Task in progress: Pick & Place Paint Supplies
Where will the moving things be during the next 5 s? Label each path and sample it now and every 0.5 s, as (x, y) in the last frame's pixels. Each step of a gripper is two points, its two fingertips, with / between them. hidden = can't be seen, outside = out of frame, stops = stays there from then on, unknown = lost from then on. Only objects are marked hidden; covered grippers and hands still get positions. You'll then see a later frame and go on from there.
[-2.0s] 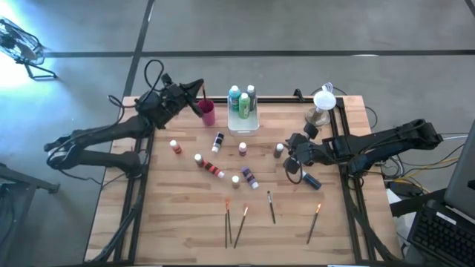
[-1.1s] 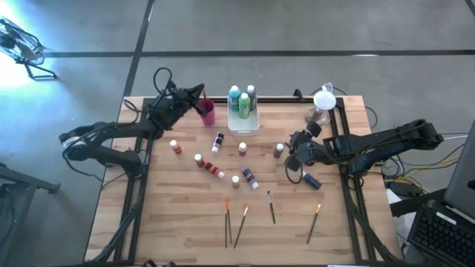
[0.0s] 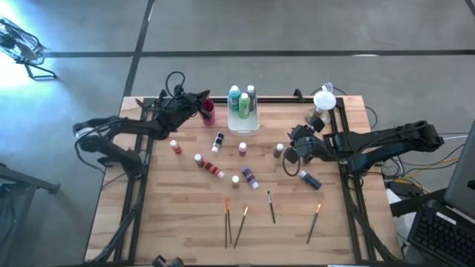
robot's left gripper: (209, 91)/(209, 91) (211, 93)/(211, 93) (211, 97)/(211, 97) (210, 97)/(212, 99) (204, 89)/(209, 93) (202, 109)/(205, 115) (202, 135)/(205, 141) (186, 140)/(190, 145) (170, 140)/(175, 144) (165, 143)/(172, 147) (166, 141)/(175, 146)

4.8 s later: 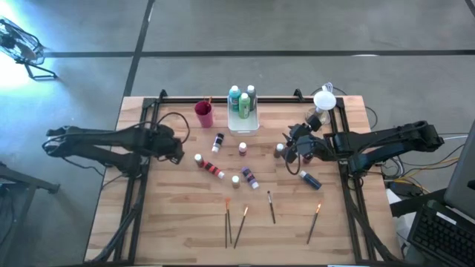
robot's left gripper: (164, 143)/(173, 148) (167, 139)/(176, 144) (169, 139)/(178, 145) (170, 142)/(178, 147) (169, 142)/(177, 147) (170, 141)/(178, 146) (172, 141)/(176, 144) (185, 128)/(190, 132) (217, 107)/(220, 112) (229, 101)/(233, 105) (229, 100)/(233, 104)

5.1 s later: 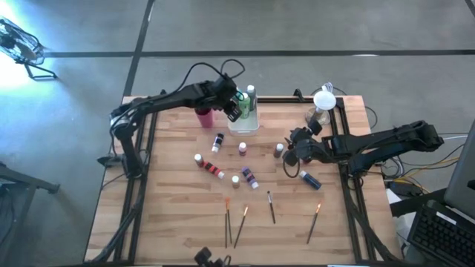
robot's left gripper: (229, 101)/(233, 105) (230, 103)/(233, 107) (230, 104)/(233, 108) (229, 98)/(236, 105) (224, 85)/(231, 93) (211, 86)/(220, 96) (207, 121)/(214, 131) (203, 135)/(208, 145) (205, 143)/(208, 154) stops
robot's right gripper: (285, 138)/(290, 132) (285, 138)/(290, 132) (286, 138)/(290, 133) (286, 138)/(290, 133) (285, 139)/(291, 132) (283, 138)/(289, 131) (275, 138)/(279, 132) (272, 135)/(275, 130) (283, 149)/(287, 143) (276, 166)/(278, 159) (274, 178)/(277, 171)

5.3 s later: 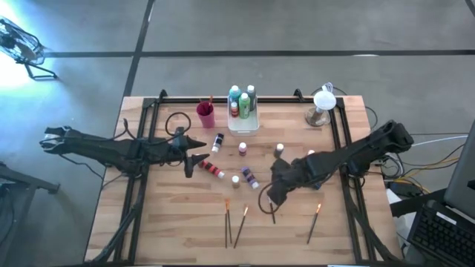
short black paintbrush: (272, 207) (272, 207) (272, 207) (274, 207) (277, 207) (274, 193) (267, 172) (255, 166) (247, 174) (243, 175) (242, 177)
robot's left gripper: (206, 144)/(209, 154) (207, 145)/(210, 155) (207, 146)/(210, 156) (207, 146)/(210, 156) (207, 146)/(210, 156) (208, 145)/(211, 155) (221, 150)/(222, 161) (226, 157)/(224, 169) (227, 159)/(223, 172) (234, 164)/(229, 177) (243, 166)/(238, 179)
robot's right gripper: (275, 187)/(280, 181) (266, 194)/(271, 188) (264, 196)/(270, 190) (266, 196)/(271, 191) (270, 194)/(271, 193) (275, 183)/(275, 183) (261, 155)/(261, 155) (250, 156)/(250, 156) (245, 164)/(245, 164) (240, 165)/(240, 165) (239, 168)/(239, 168)

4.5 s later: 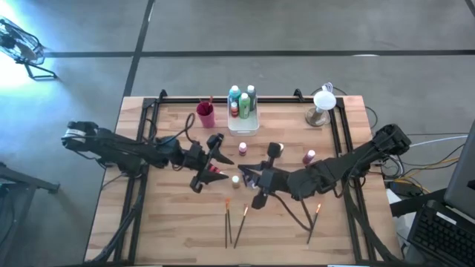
short black paintbrush: (243, 175) (242, 177) (242, 177) (242, 177) (240, 173) (229, 145) (218, 111) (206, 100) (207, 103) (206, 106) (205, 108)
robot's left gripper: (234, 164)/(229, 177) (243, 166)/(238, 179) (247, 166)/(241, 179) (246, 168)/(244, 174) (245, 170)/(244, 171) (230, 138)/(230, 139) (221, 105)/(221, 106) (208, 93)/(209, 93) (205, 92)/(206, 92) (209, 96)/(209, 97) (208, 97)/(211, 100)
robot's right gripper: (240, 165)/(240, 165) (239, 168)/(239, 168) (239, 169)/(239, 169) (239, 169)/(239, 169) (240, 166)/(240, 166) (274, 145)/(276, 142) (287, 142)/(292, 137) (293, 140)/(299, 133) (294, 135)/(301, 129) stops

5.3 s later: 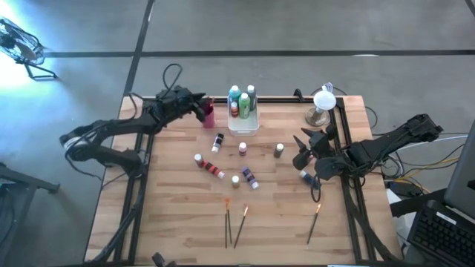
robot's left gripper: (205, 94)/(209, 97) (210, 115)/(210, 119) (210, 146)/(210, 151) (210, 153)/(211, 158) stops
robot's right gripper: (294, 136)/(301, 129) (295, 131)/(301, 126) (296, 127)/(300, 123) (275, 137)/(277, 134) (295, 170)/(298, 165) (311, 193)/(317, 189) (317, 196)/(324, 192) (315, 198)/(322, 194) (315, 198)/(324, 195) (318, 201)/(327, 198) (316, 203)/(324, 200)

